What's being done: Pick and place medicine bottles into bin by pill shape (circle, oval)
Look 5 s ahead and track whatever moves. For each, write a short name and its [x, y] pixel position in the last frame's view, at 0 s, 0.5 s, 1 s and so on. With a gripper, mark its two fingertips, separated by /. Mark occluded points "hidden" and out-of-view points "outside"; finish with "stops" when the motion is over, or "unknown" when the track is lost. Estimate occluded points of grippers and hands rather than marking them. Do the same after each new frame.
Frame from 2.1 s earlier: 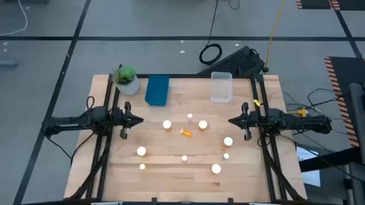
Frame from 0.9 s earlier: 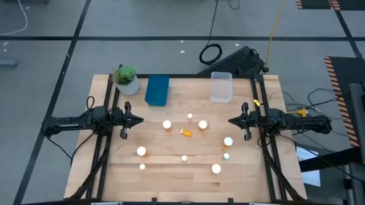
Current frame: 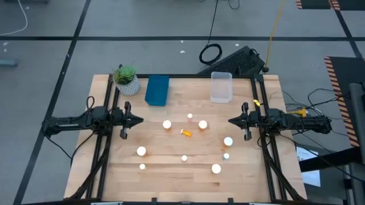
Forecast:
robot's left gripper: [144, 120]/[144, 121] [144, 120]/[144, 121] [144, 120]/[144, 121] [144, 119]/[144, 120] [140, 115]/[140, 116] [133, 106]/[133, 108] [137, 101]/[137, 103] [152, 109]/[151, 110] [158, 108]/[158, 110] [158, 108]/[158, 109] [165, 113]/[165, 114]
robot's right gripper: [228, 121]/[228, 121] [228, 121]/[228, 121] [228, 121]/[228, 121] [228, 121]/[228, 121] [228, 121]/[228, 121] [228, 121]/[228, 121] [228, 121]/[228, 121] [228, 121]/[228, 121] [232, 116]/[232, 116] [228, 113]/[228, 113] [220, 115]/[220, 115]

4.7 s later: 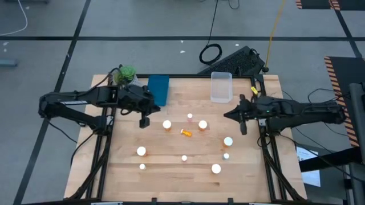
large amber bottle with white cap: [167, 125] [167, 125] [167, 125] [167, 125] [167, 125] [167, 125] [167, 125] [167, 125] [168, 125] [172, 124] [177, 124]
robot's left gripper: [160, 108]/[160, 110] [166, 115]/[166, 119] [163, 118]/[164, 127] [165, 117]/[167, 130] [166, 119]/[168, 131] [168, 121]/[170, 130] [166, 122]/[168, 130] [166, 122]/[169, 132] [167, 122]/[169, 128] [174, 121]/[175, 127] [176, 119]/[177, 126]
robot's right gripper: [224, 115]/[224, 115] [219, 115]/[219, 115] [216, 117]/[216, 117] [216, 117]/[216, 117] [216, 117]/[216, 117] [215, 117]/[215, 117] [215, 117]/[215, 117] [215, 117]/[215, 117] [215, 117]/[215, 117] [198, 119]/[198, 116] [181, 124]/[183, 114]

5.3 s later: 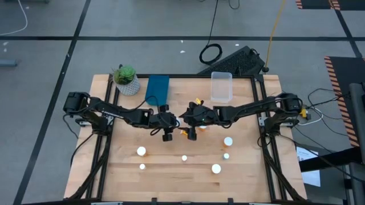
large amber bottle with white cap: [179, 123] [179, 123] [179, 123] [183, 117] [193, 102] [203, 88] [216, 73] [220, 76] [223, 79] stops
robot's right gripper: [178, 127]/[179, 116] [176, 128]/[176, 117] [176, 126]/[176, 118] [177, 126]/[177, 118] [183, 121]/[183, 113] [199, 92]/[201, 84] [214, 72]/[219, 66] [217, 76]/[222, 71] [221, 79]/[225, 74] stops

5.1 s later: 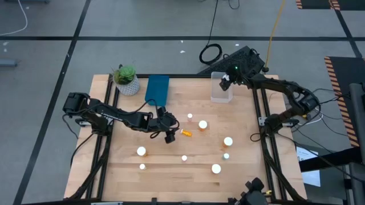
large amber bottle with white cap: [202, 126] [202, 126] [202, 126] [202, 126] [202, 126] [202, 126] [202, 126] [204, 118] [208, 100] [215, 83] [216, 81]
robot's left gripper: [176, 119]/[179, 128] [176, 119]/[179, 128] [175, 119]/[178, 128] [170, 123]/[172, 133] [164, 126]/[166, 137] [167, 126]/[168, 137] [167, 127]/[169, 137] [171, 128]/[172, 139] stops
robot's right gripper: [221, 78]/[228, 73] [218, 93]/[223, 85] [211, 113]/[214, 103] [205, 123]/[207, 113] [201, 127]/[203, 118] [199, 129]/[201, 119] [200, 127]/[201, 121] [201, 123]/[202, 116] [206, 101]/[209, 94] [213, 83]/[217, 77] [214, 79]/[218, 73]

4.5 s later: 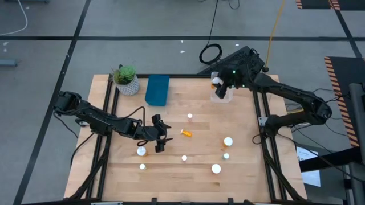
robot's left gripper: [172, 128]/[173, 138] [172, 126]/[173, 137] [171, 127]/[173, 137] [171, 127]/[173, 137] [171, 127]/[173, 137] [171, 127]/[173, 137] [174, 123]/[175, 134] [176, 99]/[179, 110] [184, 106]/[185, 117] [191, 111]/[191, 123] [190, 110]/[190, 119]
robot's right gripper: [213, 83]/[217, 77] [214, 79]/[218, 73] [213, 81]/[217, 75] [213, 82]/[217, 77] [213, 83]/[218, 78] [214, 82]/[219, 75] [211, 103]/[214, 94] [212, 108]/[215, 99] stops

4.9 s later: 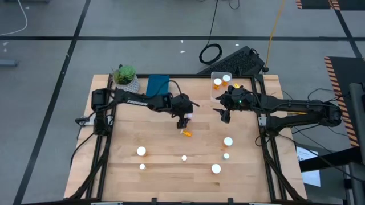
small pinkish bottle with white cap: [190, 117] [190, 117] [189, 117] [186, 110] [175, 93] [165, 77] [158, 76] [155, 79] stops
robot's left gripper: [190, 109]/[190, 119] [190, 111]/[190, 119] [190, 112]/[190, 117] [188, 107]/[188, 111] [176, 89]/[177, 94] [164, 74]/[166, 78] [156, 73]/[159, 76] [154, 77]/[156, 80] [154, 77]/[156, 80] [154, 79]/[157, 82] [154, 76]/[158, 82]

